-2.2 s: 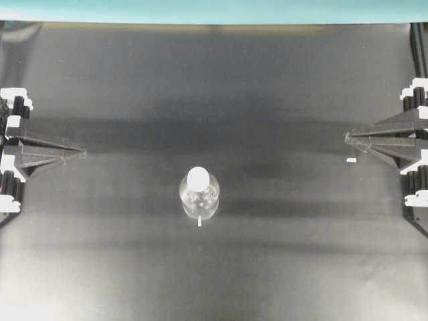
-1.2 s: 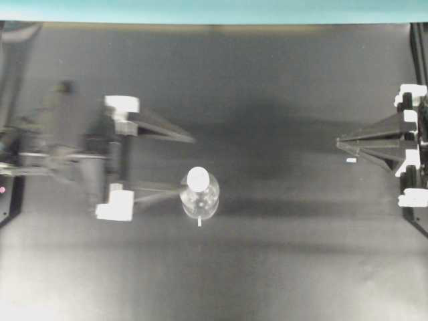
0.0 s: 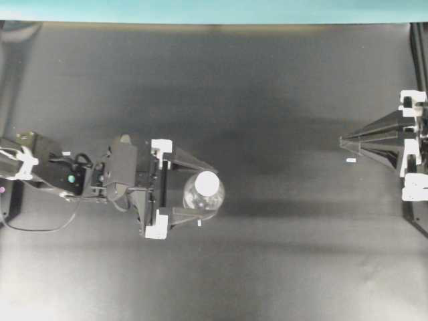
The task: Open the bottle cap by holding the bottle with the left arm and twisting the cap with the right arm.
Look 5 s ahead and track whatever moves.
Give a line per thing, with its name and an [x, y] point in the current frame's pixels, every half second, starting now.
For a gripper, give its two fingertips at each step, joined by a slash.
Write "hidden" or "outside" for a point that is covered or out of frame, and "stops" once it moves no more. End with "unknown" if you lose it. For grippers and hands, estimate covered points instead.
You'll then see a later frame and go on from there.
robot's left gripper: [220, 172]/[217, 217] [219, 179]/[217, 222] [215, 186]/[213, 226] [215, 189]/[213, 223] [215, 189]/[214, 224] [215, 189]/[214, 224] [215, 190]/[213, 224] stops
robot's right gripper: [347, 144]/[347, 139] [348, 143]/[348, 137] [348, 142]/[348, 137] [340, 169]/[341, 163] [282, 188]/[292, 163] [207, 193]/[243, 163] [184, 196]/[221, 169] [191, 188]/[211, 174] [193, 190]/[202, 168] [203, 197]/[195, 172] [210, 199]/[198, 177]

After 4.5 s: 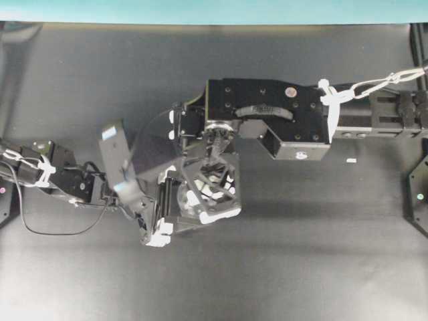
robot's right gripper: [203, 197]/[196, 173] [210, 199]/[198, 177] [214, 201]/[202, 175] [215, 208]/[209, 161] [175, 195]/[210, 161] [185, 201]/[220, 169] [193, 194]/[211, 177] [200, 198]/[204, 174] [214, 198]/[201, 176] [219, 201]/[202, 182] [220, 203]/[203, 179]

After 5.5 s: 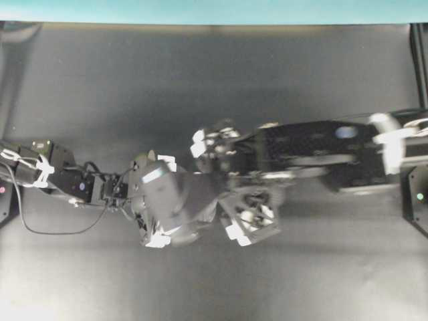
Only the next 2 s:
robot's right gripper: [234, 218]/[214, 174] [252, 214]/[245, 163] [292, 209]/[294, 161] [342, 200]/[337, 150] [365, 202]/[358, 154]

